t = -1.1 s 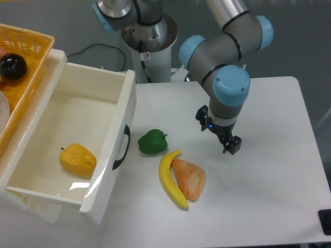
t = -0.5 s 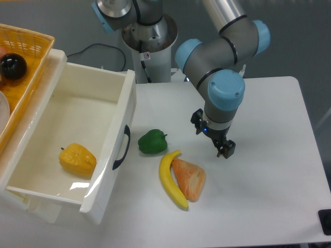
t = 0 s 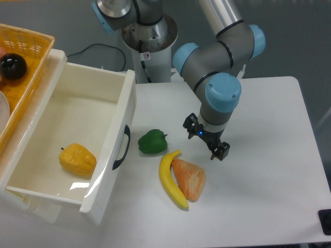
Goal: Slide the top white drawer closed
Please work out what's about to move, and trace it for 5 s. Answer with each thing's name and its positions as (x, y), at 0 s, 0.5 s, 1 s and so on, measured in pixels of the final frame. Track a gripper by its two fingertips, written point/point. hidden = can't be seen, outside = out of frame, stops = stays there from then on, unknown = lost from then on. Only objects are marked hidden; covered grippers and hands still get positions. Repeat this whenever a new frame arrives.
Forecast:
white drawer with black handle: (74, 141) (74, 141) (74, 141) (74, 141) (74, 141) (74, 141) (73, 140) (71, 139) (66, 138) (60, 138) (53, 137)
yellow bell pepper: (78, 160) (78, 160) (78, 160) (78, 160) (78, 160) (78, 160) (77, 159) (74, 158) (69, 157) (64, 156) (56, 155)
gripper: (212, 156)/(192, 137) (202, 158)/(190, 150) (176, 156)/(174, 154) (162, 150)/(161, 150) (147, 154)/(146, 154) (137, 154)/(137, 154) (133, 154)/(133, 153) (128, 154)/(128, 153) (123, 153)/(122, 153) (119, 150)/(118, 150) (109, 148)/(109, 148)

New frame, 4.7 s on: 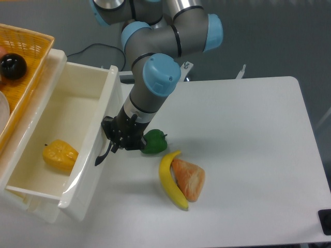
white drawer with black handle: (57, 137) (49, 137) (40, 136) (31, 134) (24, 133) (20, 133) (16, 132) stops
yellow bell pepper: (61, 156) (52, 154) (44, 153) (34, 151) (27, 150) hidden hidden hidden hidden hidden hidden
gripper: (115, 150)/(115, 149) (104, 148)/(104, 147) (96, 146)/(95, 146) (86, 145)/(85, 144) (78, 143)/(77, 143) (74, 143)/(74, 142) (69, 142)/(68, 141) (67, 141)/(66, 140) (69, 144)/(64, 140) (94, 154)/(77, 142) (151, 161)/(124, 146)

